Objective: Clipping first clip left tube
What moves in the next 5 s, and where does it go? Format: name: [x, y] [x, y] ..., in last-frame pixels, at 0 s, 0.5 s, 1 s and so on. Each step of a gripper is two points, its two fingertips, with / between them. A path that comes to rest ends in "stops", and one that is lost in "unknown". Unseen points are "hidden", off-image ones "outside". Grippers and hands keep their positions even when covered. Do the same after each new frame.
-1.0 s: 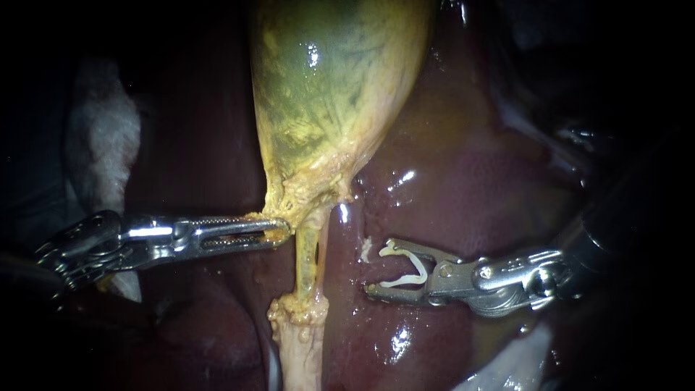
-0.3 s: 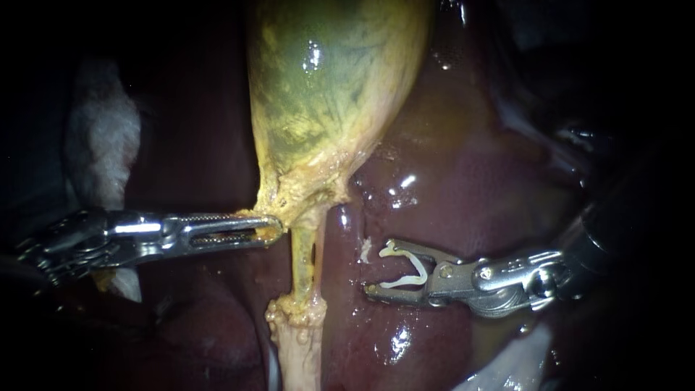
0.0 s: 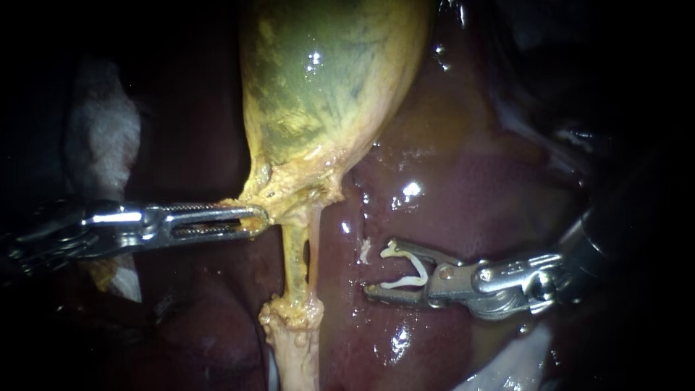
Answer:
white surgical clip: [405, 267] [395, 278] [359, 285] [316, 282] [304, 277] [313, 271] [311, 272] [303, 278] [296, 283] [295, 279] [295, 278]
left gripper: [267, 215]/[266, 225] [245, 195]/[245, 205] [245, 195]/[245, 205] [248, 197]/[248, 207] [249, 199]/[249, 208] [250, 200]/[250, 210] stops
right gripper: [388, 243]/[365, 291] [381, 255]/[354, 301] [345, 265]/[314, 305] [303, 263]/[270, 303] [291, 258]/[260, 298] [301, 253]/[271, 292] [299, 256]/[269, 290] [289, 265]/[258, 293] [281, 273]/[253, 298] [276, 271]/[255, 288] [272, 272]/[263, 281]

